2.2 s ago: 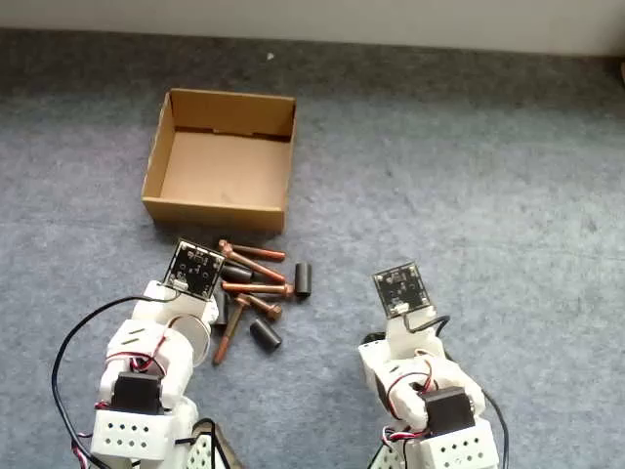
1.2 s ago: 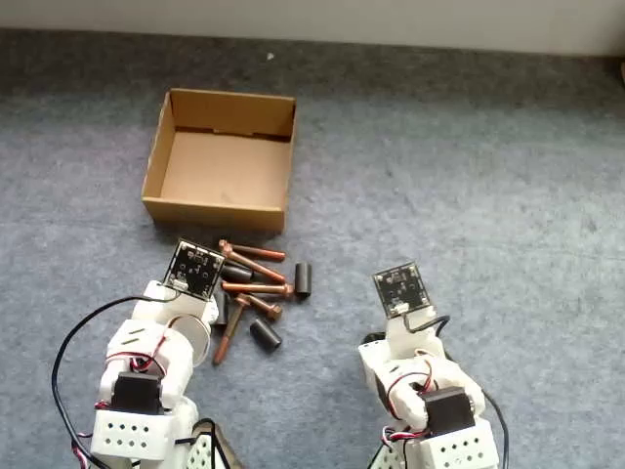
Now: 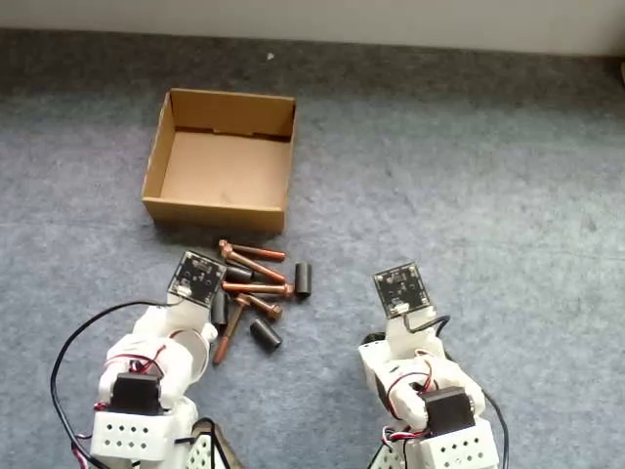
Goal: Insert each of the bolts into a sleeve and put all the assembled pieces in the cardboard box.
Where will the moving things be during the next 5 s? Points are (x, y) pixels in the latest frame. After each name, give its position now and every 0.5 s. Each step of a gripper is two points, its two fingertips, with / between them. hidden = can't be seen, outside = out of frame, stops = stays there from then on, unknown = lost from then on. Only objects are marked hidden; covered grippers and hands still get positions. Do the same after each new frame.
black sleeve: (303, 279) (303, 279) (303, 279) (303, 279) (305, 281) (313, 277) hidden hidden hidden hidden (355, 251)
left gripper: (181, 326)/(190, 329) (159, 315)/(169, 317) (156, 315)/(166, 316) (156, 315)/(166, 316) (156, 315)/(166, 316) (156, 313)/(167, 315) (150, 270)/(171, 280) (173, 279)/(201, 291) (205, 304)/(237, 316) (216, 285)/(242, 293) (221, 255)/(239, 260)
right gripper: (371, 337)/(383, 334) (384, 302)/(415, 297) (340, 277)/(380, 269) (301, 274)/(336, 264) (295, 284)/(320, 277) (304, 277)/(324, 272) (355, 275)/(376, 272) (370, 277)/(392, 275) (374, 278)/(396, 277) (363, 267)/(385, 265) (347, 252)/(371, 250)

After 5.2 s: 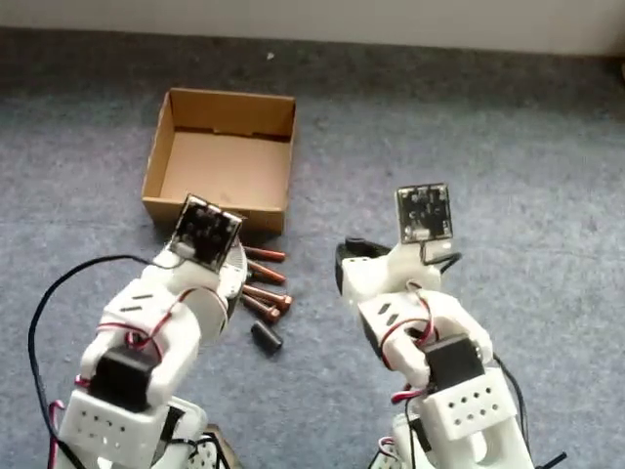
copper bolt: hidden (205, 224) (196, 210) (230, 225) (258, 242) (283, 258) (308, 275) (291, 246) (265, 205) (243, 175) (244, 188)
black sleeve: (355, 251) (302, 252) (276, 271) (271, 279) (278, 284) (294, 286) (310, 288) (292, 254) (265, 211) (244, 179) (246, 187)
left gripper: (224, 243)/(238, 246) (192, 211)/(218, 212) (184, 198)/(212, 192) (216, 213)/(245, 211) (210, 228)/(245, 226) (176, 243)/(223, 241) (143, 258)/(201, 255) (133, 271)/(180, 268) (129, 283)/(159, 280) (125, 293)/(143, 290) (125, 293)/(143, 290)
right gripper: (341, 246)/(365, 243) (285, 251)/(311, 241) (260, 271)/(284, 254) (253, 282)/(276, 260) (261, 285)/(284, 264) (279, 284)/(302, 267) (296, 283)/(321, 270) (279, 250)/(303, 239) (252, 209)/(276, 200) (237, 188)/(261, 179) (264, 243)/(294, 230)

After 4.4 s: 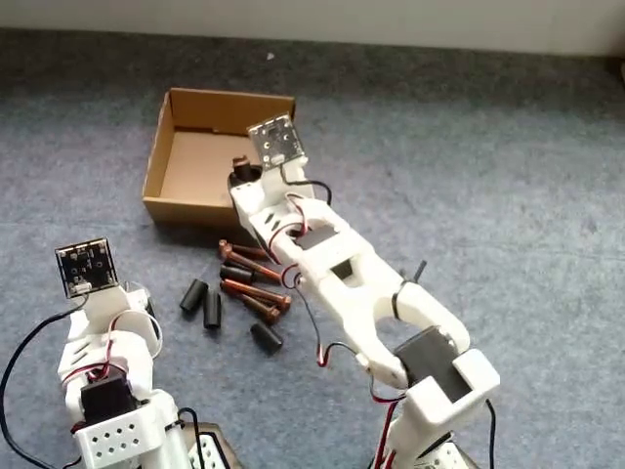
copper bolt: (243, 173) (244, 185) (244, 195) stops
black sleeve: (244, 177) (246, 186) (247, 192) stops
black sleeve: (267, 336) (267, 336) (267, 336) hidden hidden hidden hidden (254, 326) (254, 326) (254, 326) hidden
left gripper: (125, 293)/(143, 290) (125, 293)/(143, 290) (125, 293)/(143, 290) (125, 294)/(143, 291) (125, 294)/(143, 291) (125, 294)/(143, 292) (126, 295)/(144, 293) (131, 282)/(154, 280) (160, 272)/(197, 281) (152, 275)/(199, 279) (141, 283)/(186, 280)
right gripper: (231, 177)/(255, 169) (259, 232)/(287, 220) (273, 286)/(306, 269) (248, 332)/(276, 310) (256, 341)/(277, 323) (284, 329)/(303, 316) (313, 316)/(329, 308) (338, 305)/(354, 302) (343, 300)/(364, 298) (334, 305)/(364, 301) (293, 313)/(323, 302)

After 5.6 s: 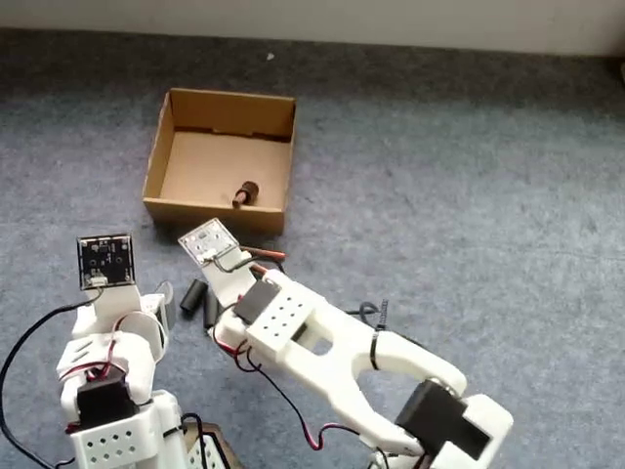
left gripper: (129, 293)/(168, 283) (129, 295)/(167, 284) (129, 295)/(167, 284) (129, 295)/(166, 285) (129, 295)/(166, 285) (129, 296)/(167, 286) (130, 296)/(168, 287) (158, 286)/(198, 291) (210, 271)/(241, 296) (238, 265)/(259, 295) (245, 264)/(262, 290)
right gripper: (234, 323)/(264, 303) (237, 328)/(265, 309) (237, 329)/(263, 310) (235, 322)/(260, 301) (241, 323)/(265, 302) (249, 324)/(270, 308) (274, 303)/(294, 292) (339, 281)/(360, 277) (389, 273)/(411, 274) (400, 271)/(422, 274) (400, 271)/(422, 274)

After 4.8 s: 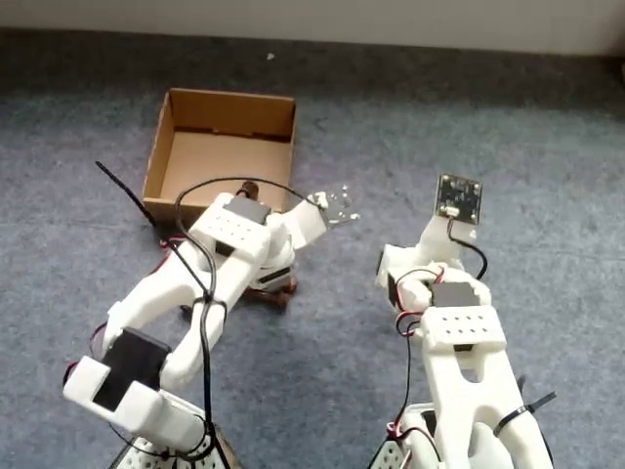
black sleeve: hidden hidden hidden hidden hidden hidden hidden (342, 279) (316, 290) (293, 290) (272, 283)
copper bolt: (259, 286) (260, 290) (260, 291) hidden hidden hidden hidden (235, 249) (220, 247) (223, 235) (245, 240)
copper bolt: (256, 295) (253, 302) (252, 304) (250, 307) (250, 314) (257, 338) stops
black sleeve: hidden hidden hidden (212, 311) hidden hidden (208, 334) (208, 334) hidden hidden hidden
left gripper: (244, 264)/(262, 290) (247, 264)/(263, 289) (250, 275)/(261, 299) (253, 279)/(261, 303) (253, 280)/(261, 301) (260, 282)/(265, 294) (246, 251)/(258, 260) (228, 240)/(246, 245) (210, 238)/(233, 241) (210, 228)/(235, 228) (231, 231)/(258, 232)
right gripper: (400, 271)/(422, 274) (400, 271)/(422, 274) (400, 271)/(422, 274) (400, 271)/(422, 274) (400, 271)/(421, 274) (396, 275)/(418, 277) (364, 272)/(387, 272) (328, 280)/(352, 276) (302, 291)/(325, 282) (279, 294)/(301, 278) (259, 292)/(280, 269)

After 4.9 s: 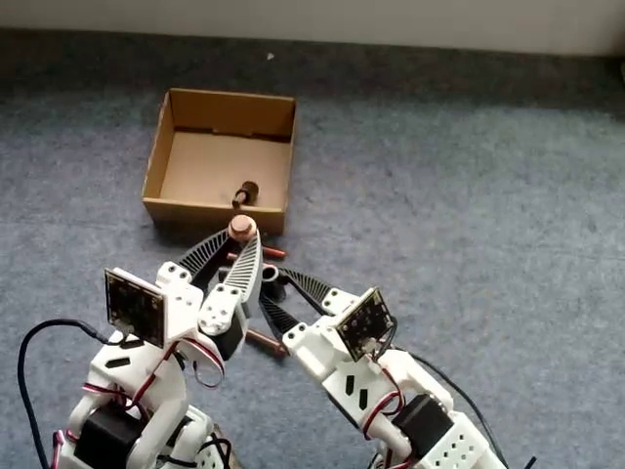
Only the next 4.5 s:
black sleeve: (272, 282) (272, 283) (274, 285) (275, 285) (280, 281) (292, 263) (267, 210) (257, 182) (270, 183) (272, 190)
copper bolt: (244, 239) (249, 242) (260, 250) (271, 265) (280, 276) (292, 257) (267, 204) (256, 176) (270, 178) (274, 183)
left gripper: (230, 231)/(257, 232) (234, 232)/(263, 234) (245, 239)/(274, 244) (244, 247)/(277, 259) (204, 252)/(247, 270) (123, 285)/(160, 289) (133, 299)/(163, 299) (135, 304)/(164, 304) (129, 305)/(157, 305) (121, 308)/(146, 306)
right gripper: (259, 291)/(280, 269) (260, 294)/(280, 269) (263, 295)/(281, 270) (264, 295)/(285, 271) (268, 290)/(293, 265) (278, 261)/(306, 247) (251, 207)/(281, 193) (240, 174)/(269, 159) (245, 208)/(278, 187) (244, 285)/(274, 261)

